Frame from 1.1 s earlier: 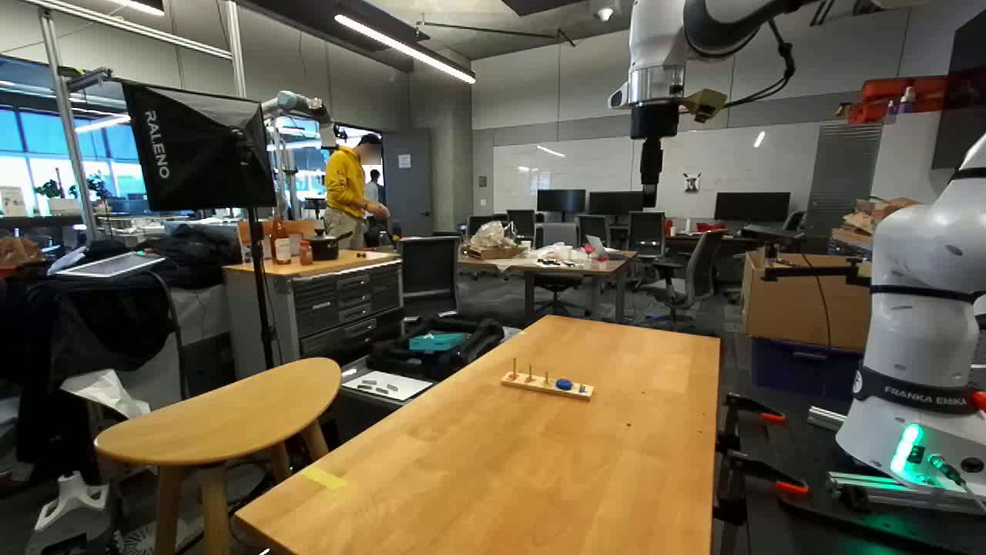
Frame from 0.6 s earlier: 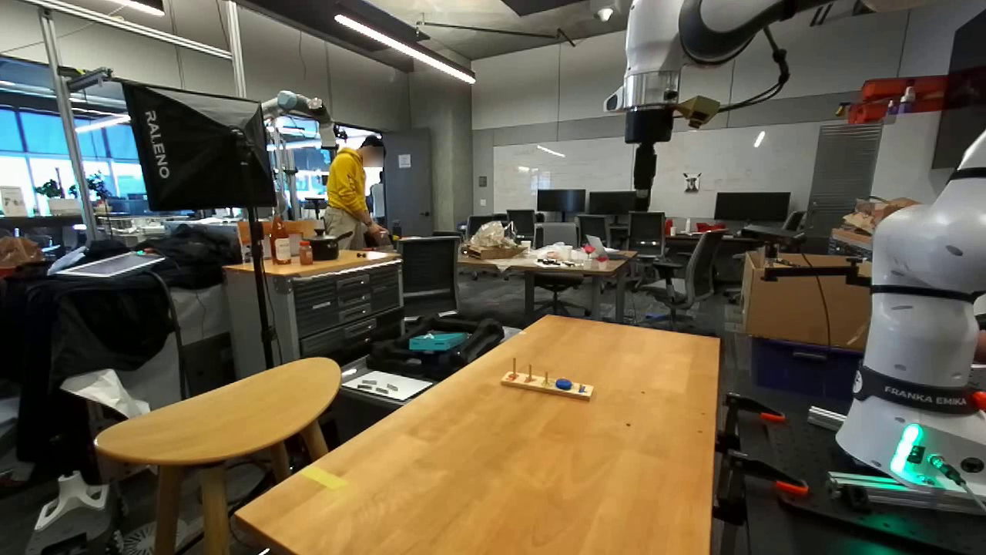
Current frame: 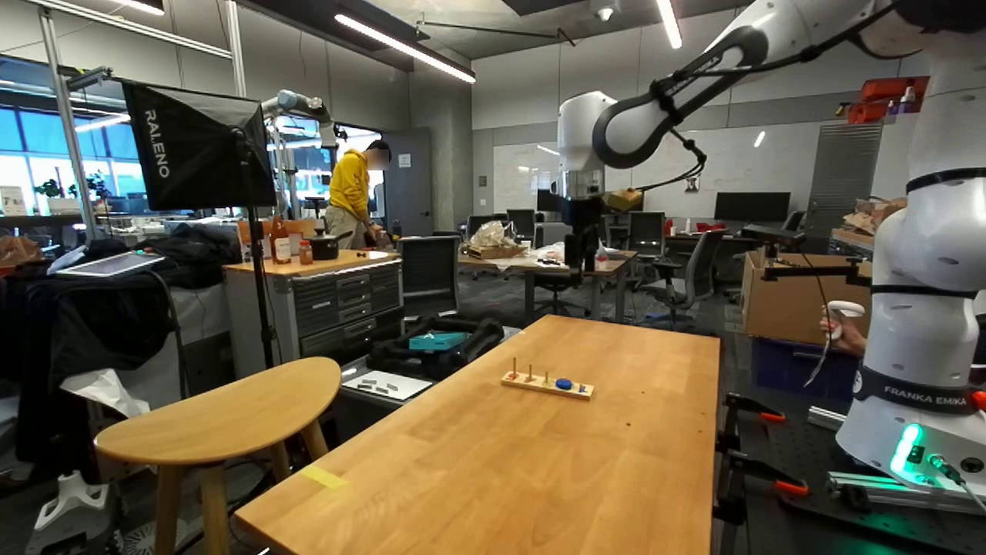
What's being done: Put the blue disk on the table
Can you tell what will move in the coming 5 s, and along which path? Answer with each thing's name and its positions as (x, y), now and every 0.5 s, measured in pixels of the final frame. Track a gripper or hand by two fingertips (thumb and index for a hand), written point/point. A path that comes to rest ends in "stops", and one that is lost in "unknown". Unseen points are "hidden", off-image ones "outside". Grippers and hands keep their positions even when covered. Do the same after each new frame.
blue disk: (564, 384) (564, 384) (564, 384) (564, 384) (564, 384) (564, 384) (564, 385) (564, 385) (563, 382) (563, 376) (568, 360)
operator's hand: (835, 313)/(821, 321) (827, 324)/(813, 330) (824, 279)/(813, 288) (820, 281)/(808, 294) (815, 284)/(802, 300) (812, 283)/(799, 300) (813, 279)/(801, 293) (814, 282)/(802, 296) (825, 271)/(813, 283) (833, 266)/(820, 277) (830, 288)/(817, 298)
gripper: (589, 270)/(578, 282) (579, 314)/(564, 327) (578, 326)/(563, 340) (580, 348)/(561, 359) (581, 369)/(561, 380) (578, 384)/(559, 395) (570, 380)/(550, 390) (567, 379)/(553, 387) (567, 381)/(557, 385) (564, 373)/(554, 378) (561, 346)/(550, 350)

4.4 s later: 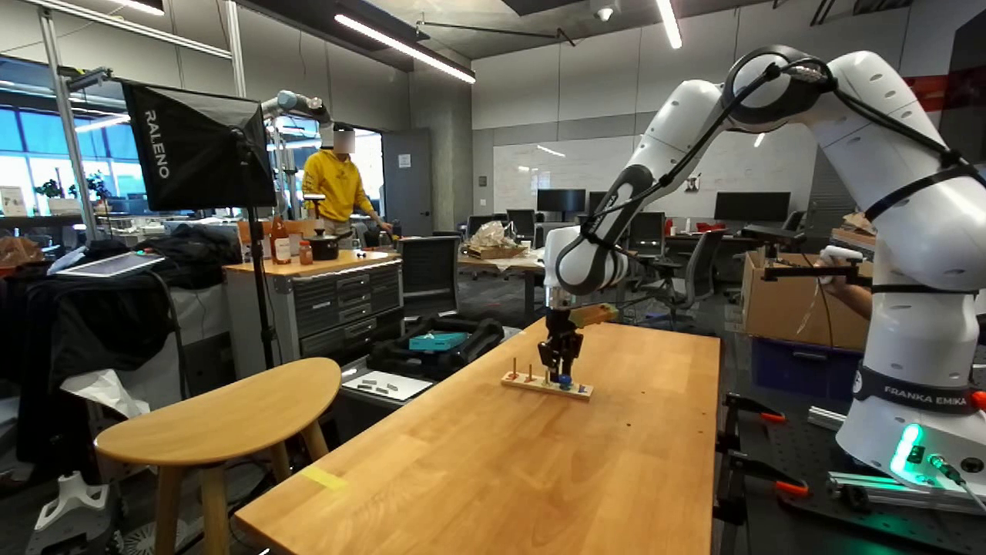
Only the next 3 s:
blue disk: (562, 379) (567, 363) (573, 347) (582, 355) (589, 368) stops
operator's hand: (833, 262)/(821, 273) (830, 284)/(817, 294) (827, 306)/(813, 315) (826, 305)/(812, 314) (826, 296)/(812, 305) outside outside
gripper: (566, 376)/(556, 381) (560, 352)/(549, 356) (574, 333)/(562, 336) (589, 353)/(577, 357) (591, 362)/(572, 369) (592, 323)/(573, 335) (602, 282)/(590, 292)

